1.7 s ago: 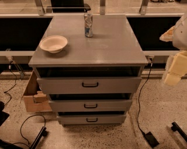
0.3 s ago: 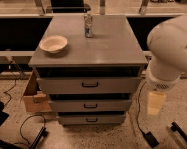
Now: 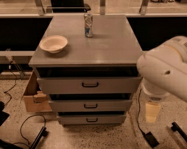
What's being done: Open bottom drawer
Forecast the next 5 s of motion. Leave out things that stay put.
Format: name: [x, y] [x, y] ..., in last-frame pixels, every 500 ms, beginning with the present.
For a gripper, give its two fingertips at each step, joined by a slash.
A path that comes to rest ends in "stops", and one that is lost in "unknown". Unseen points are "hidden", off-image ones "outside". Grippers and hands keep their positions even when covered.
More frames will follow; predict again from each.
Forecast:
robot gripper with yellow fingers: [150, 122]/[148, 80] [148, 124]/[146, 85] [141, 132]/[140, 95] [132, 142]/[132, 108] [124, 144]/[124, 113] [119, 144]/[120, 114] [117, 146]/[118, 116] [114, 147]/[115, 118] [109, 147]/[111, 119] [105, 146]/[108, 119] [103, 142]/[107, 117]

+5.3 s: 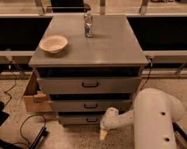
gray drawer with black handle: [92, 119] [92, 119] [92, 119] [92, 119] [92, 120] [92, 120] [92, 121] [92, 121] [92, 122] [92, 124] [92, 124]
robot gripper with yellow fingers: [102, 139]/[106, 115] [101, 136]/[104, 113] [100, 133]/[103, 113] [100, 130]/[102, 115] [101, 127]/[102, 119] [100, 133]/[103, 117] [100, 138]/[103, 116] [100, 135]/[103, 117] [100, 131]/[102, 120] [103, 132]/[104, 125] [105, 130]/[105, 125]

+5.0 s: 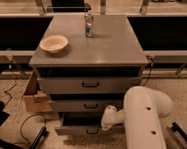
gray drawer with black handle: [92, 124] [92, 124] [92, 124] [92, 124] [92, 124] [92, 124] [92, 124] [92, 124] [92, 124] [92, 125] [92, 128]
robot gripper with yellow fingers: [105, 130]/[105, 125] [111, 133]/[111, 129] [112, 136]/[113, 131] [111, 138]/[112, 130] [109, 140]/[112, 128] [108, 145]/[112, 123] [108, 145]/[111, 122] [107, 144]/[110, 123] [108, 144]/[110, 124] [108, 143]/[110, 129] [110, 142]/[111, 135]

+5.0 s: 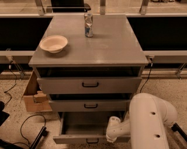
gray drawer with black handle: [92, 128] [92, 132] [92, 132] [92, 133] [92, 134] stops
robot gripper with yellow fingers: [110, 142]/[111, 135] [111, 147]/[112, 141] [112, 148]/[112, 143] outside outside outside outside outside outside outside outside

